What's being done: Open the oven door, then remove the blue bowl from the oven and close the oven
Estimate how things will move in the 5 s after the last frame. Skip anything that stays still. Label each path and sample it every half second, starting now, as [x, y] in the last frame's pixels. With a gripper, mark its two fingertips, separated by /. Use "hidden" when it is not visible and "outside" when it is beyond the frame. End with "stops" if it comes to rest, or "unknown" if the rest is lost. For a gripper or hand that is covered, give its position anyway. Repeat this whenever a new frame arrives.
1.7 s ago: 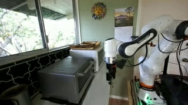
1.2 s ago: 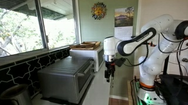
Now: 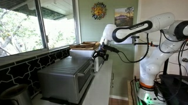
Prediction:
toaster oven door: [84, 77] [84, 77] [84, 77] [84, 77] [85, 78] [88, 79] [89, 80] [91, 82] [93, 84] [94, 86] [96, 88]
gripper: [102, 64]/[93, 62] [99, 65]/[91, 63] [98, 67]/[90, 65] [98, 68]/[90, 66] [99, 69]/[91, 67] [104, 72]/[96, 71] [108, 74]/[100, 74] [114, 76]/[105, 77] [114, 75]/[106, 76] [116, 74]/[108, 76] [109, 72]/[100, 71]

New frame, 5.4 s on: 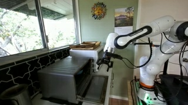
gripper: [107, 71]/[98, 70] [100, 74]/[92, 69] [97, 74]/[90, 68] [96, 73]/[89, 67] [93, 72]/[88, 65] [92, 73]/[87, 68] [88, 73]/[85, 68] [86, 74]/[83, 68] [83, 74]/[81, 68] [82, 74]/[80, 68] [81, 74]/[80, 69]

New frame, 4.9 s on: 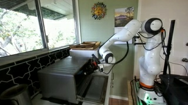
blue bowl: [78, 71] [78, 71] [78, 71] [79, 71] [80, 71] [81, 71] [83, 70] [84, 67] [85, 67] [89, 69] [93, 68]
gripper: [81, 74]/[80, 69] [83, 75]/[80, 70] [83, 76]/[80, 70] [85, 77]/[81, 72] [87, 77]/[83, 73] [88, 76]/[84, 73] [87, 74]/[86, 73] [87, 69]/[86, 68] [89, 69]/[89, 69] [94, 71]/[94, 71] [100, 70]/[99, 70]

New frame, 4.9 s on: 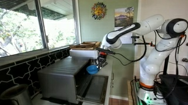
blue bowl: [93, 70] [95, 64] [94, 62] [90, 56] [82, 57] [76, 60] [75, 61] stops
gripper: [99, 71]/[98, 71] [101, 66]/[101, 65] [101, 64]/[100, 64] [97, 57]/[97, 57] [89, 59]/[88, 59] [82, 62]/[82, 61] [82, 60]/[78, 59] [92, 55]/[84, 51] [98, 55]/[90, 52] [101, 57]/[94, 54] [106, 66]/[103, 64]

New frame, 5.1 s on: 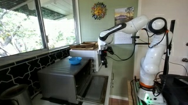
toaster oven door: [96, 88] [96, 88] [96, 88] [96, 88] [95, 87] [93, 84] [90, 81] [86, 78] [84, 77] stops
gripper: [106, 67]/[104, 65] [105, 68]/[103, 66] [104, 72]/[101, 71] [105, 76]/[102, 74] [106, 77]/[102, 73] [104, 71]/[101, 65] [102, 65]/[99, 57] [99, 59]/[97, 51] [99, 57]/[97, 49] [102, 51]/[99, 44] [104, 49]/[102, 44]

